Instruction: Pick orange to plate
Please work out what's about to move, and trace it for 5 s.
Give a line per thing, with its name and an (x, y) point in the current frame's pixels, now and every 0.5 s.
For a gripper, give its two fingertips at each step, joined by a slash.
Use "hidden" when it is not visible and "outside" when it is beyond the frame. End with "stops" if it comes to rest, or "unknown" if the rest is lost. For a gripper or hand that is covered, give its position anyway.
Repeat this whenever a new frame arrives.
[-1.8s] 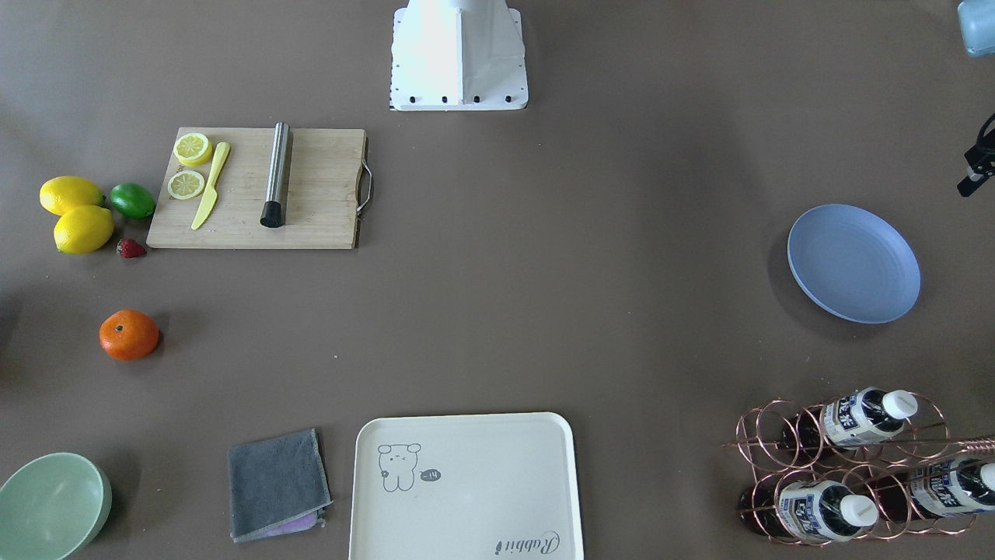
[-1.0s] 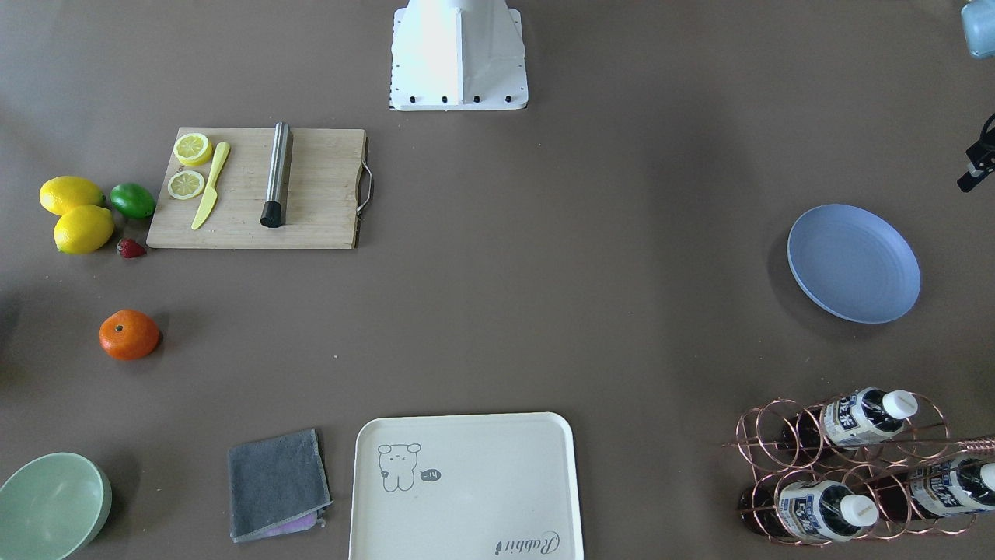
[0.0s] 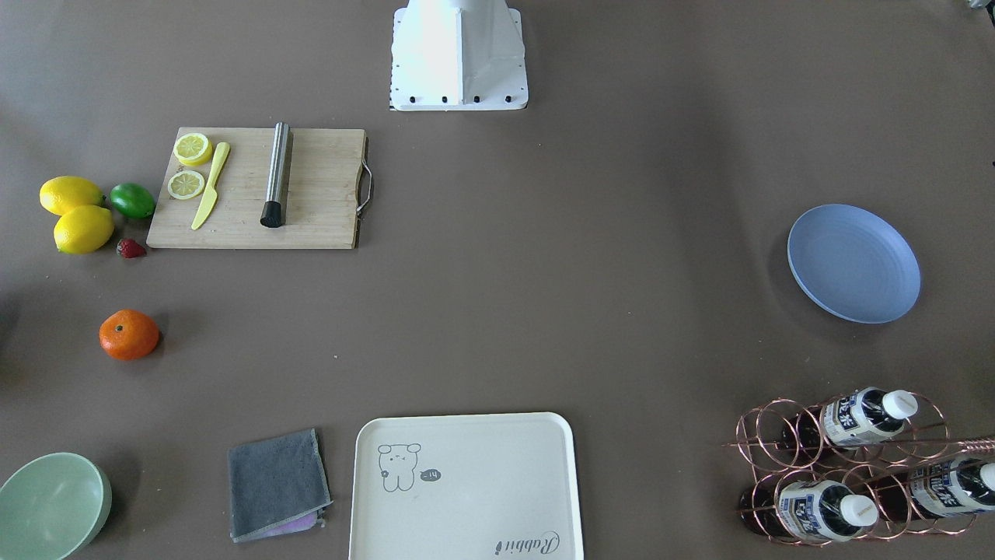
blue plate: (854, 263) (854, 263) (854, 263) (854, 263) (854, 263) (854, 263) (854, 263) (854, 263) (854, 263) (821, 266) (787, 269)
robot's left gripper: outside outside outside/(978, 166) outside/(976, 171) outside/(980, 173) outside/(974, 175) outside/(951, 209) (970, 266)/(921, 256) (926, 271)/(890, 263) (913, 272)/(886, 265) (881, 275)/(878, 274)

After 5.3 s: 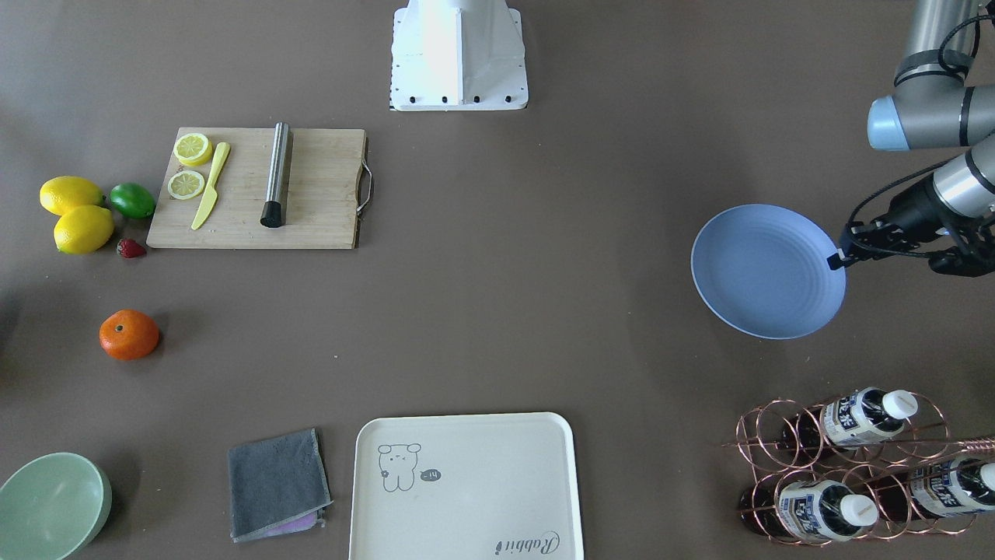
blue plate: (768, 271) (584, 250) (473, 232) (446, 227) (454, 234) (462, 241) stops
orange: (129, 334) (129, 334) (129, 334) (129, 334) (129, 334) (129, 334) (136, 337) (269, 291) (398, 245) (460, 223) (461, 227)
robot's left gripper: (831, 266)/(828, 266) (647, 238)/(645, 238) (514, 212)/(511, 212) (512, 221)/(509, 221) (524, 229)/(521, 229) (541, 225)/(507, 226) (542, 225)/(507, 227) (573, 237)/(538, 238) (660, 252)/(623, 251) (679, 258)/(641, 258) (681, 259)/(643, 259)
robot's right gripper: outside outside (65, 275)/(1, 296) (119, 304)/(57, 322) (144, 305)/(84, 321) (151, 315)/(90, 331) (158, 328)/(107, 342) (243, 304)/(196, 313) (428, 233)/(385, 236) (481, 223)/(440, 224) (482, 232)/(442, 233)

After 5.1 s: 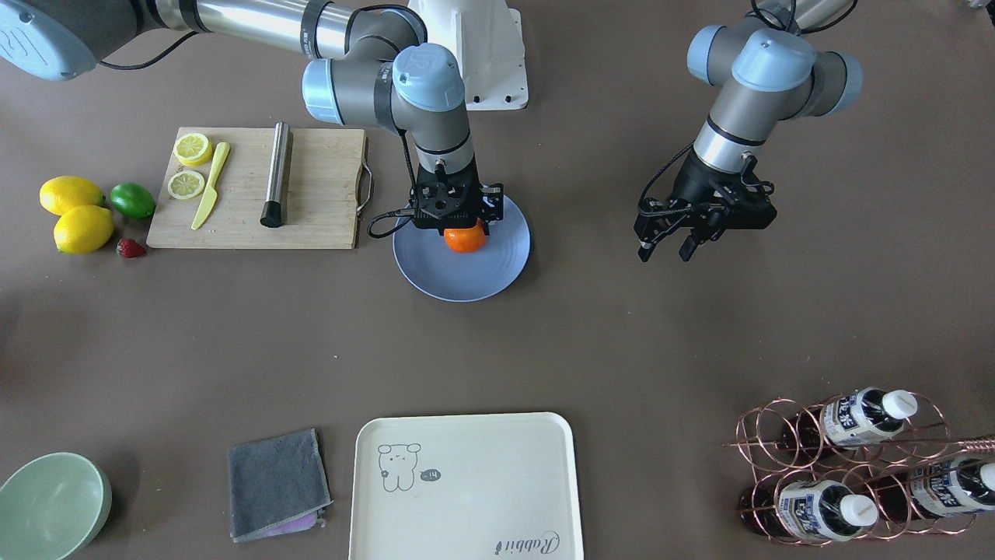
robot's left gripper: (681, 259)/(643, 259) (682, 253)/(645, 253) (788, 245)/(749, 240) (927, 215)/(887, 207) outside/(956, 192) outside/(971, 184) outside/(968, 186) outside/(973, 189) outside/(981, 194) outside/(993, 200) outside/(993, 199)
robot's right gripper: (482, 231)/(442, 232) (475, 231)/(422, 231) (312, 252)/(251, 252) (68, 262)/outside outside outside outside outside outside outside outside

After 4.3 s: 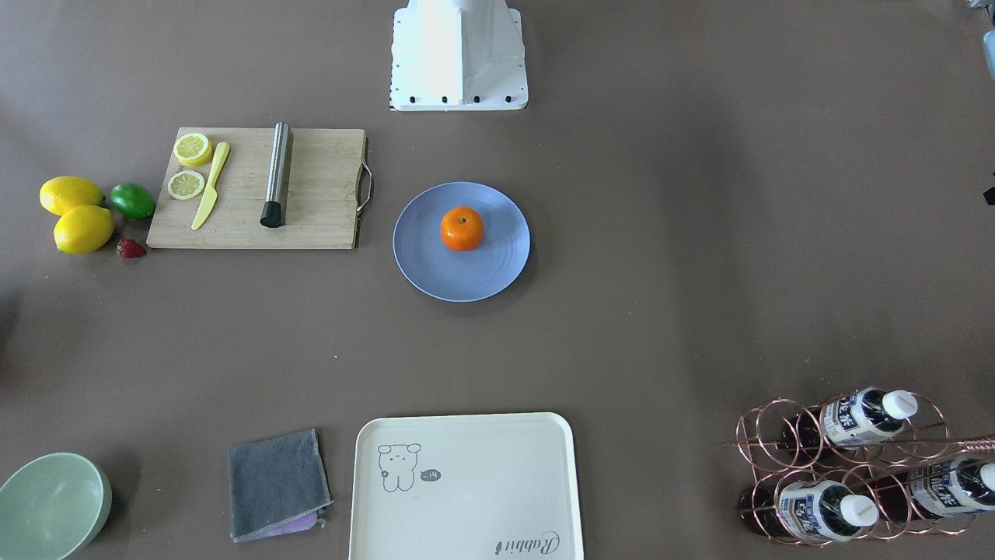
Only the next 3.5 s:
robot's left gripper: outside/(989, 199) outside/(993, 200) outside/(993, 197) outside outside outside outside outside

